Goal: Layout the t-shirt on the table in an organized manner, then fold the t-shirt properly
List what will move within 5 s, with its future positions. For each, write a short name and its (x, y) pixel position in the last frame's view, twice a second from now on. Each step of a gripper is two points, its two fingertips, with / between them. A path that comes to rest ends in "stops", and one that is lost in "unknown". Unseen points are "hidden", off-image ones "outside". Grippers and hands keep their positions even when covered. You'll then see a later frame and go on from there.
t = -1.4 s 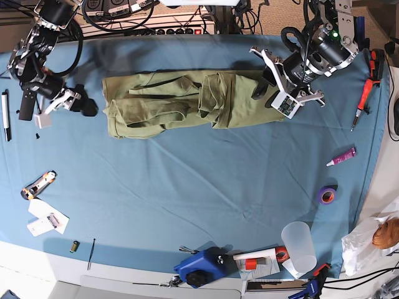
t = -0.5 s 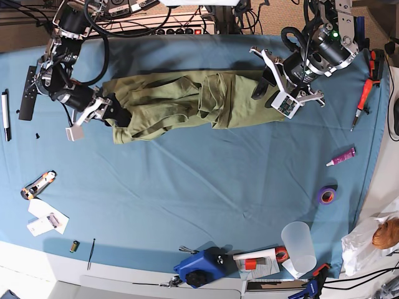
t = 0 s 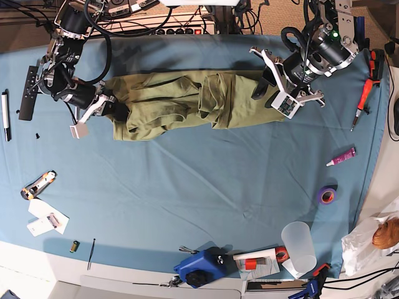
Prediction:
olive green t-shirt: (192, 103) (182, 107) (172, 111) (163, 115) (165, 113) (167, 111) (170, 108) (170, 107) (175, 108) stops
robot's left gripper: (266, 108)/(255, 100) (264, 107)/(252, 100) (293, 109)/(281, 105) (354, 113)/(343, 113) (398, 101)/(387, 104) outside outside outside/(390, 108) stops
robot's right gripper: (130, 111)/(129, 111) (77, 139)/(75, 139) (85, 139)/(83, 139) (143, 136)/(141, 138) (177, 112)/(176, 114) (197, 98)/(191, 106) (213, 102)/(207, 111) (142, 143)/(142, 143) (167, 113)/(166, 114) (195, 121)/(194, 122) (196, 116)/(195, 116)

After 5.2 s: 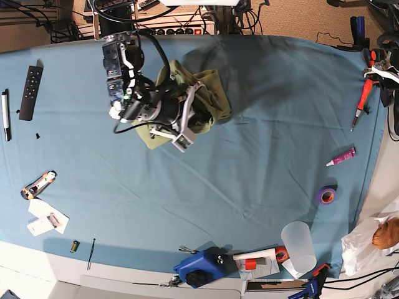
robot's left gripper: outside/(389, 107) outside/(389, 107) (395, 106)/(394, 106) (394, 109)/(393, 109) (390, 96)/(389, 96) (389, 96)/(389, 96) stops
robot's right gripper: (204, 112)/(204, 112) (204, 126)/(204, 126) (159, 152)/(159, 152) (152, 153)/(152, 153) (152, 153)/(152, 153) (152, 153)/(152, 153) (152, 146)/(152, 146) (151, 147)/(150, 147) (150, 146)/(150, 146) (150, 146)/(150, 146) (151, 140)/(151, 140)

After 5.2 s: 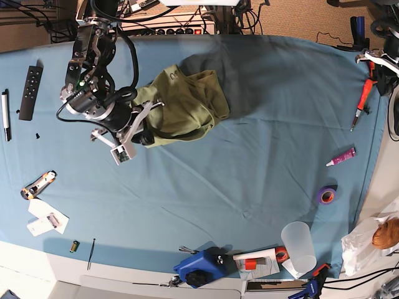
robot's left gripper: (386, 96)/(385, 96) (375, 94)/(375, 94) (385, 105)/(385, 104) (354, 103)/(353, 103) (339, 87)/(339, 87) (334, 38)/(333, 38) (336, 12)/(335, 12) (336, 4)/(335, 4) outside outside outside
robot's right gripper: (152, 134)/(152, 134) (155, 107)/(155, 107) (152, 78)/(152, 79) (97, 68)/(96, 68) (93, 35)/(92, 35) (92, 7)/(91, 7) outside outside outside outside (115, 8)/(114, 8)

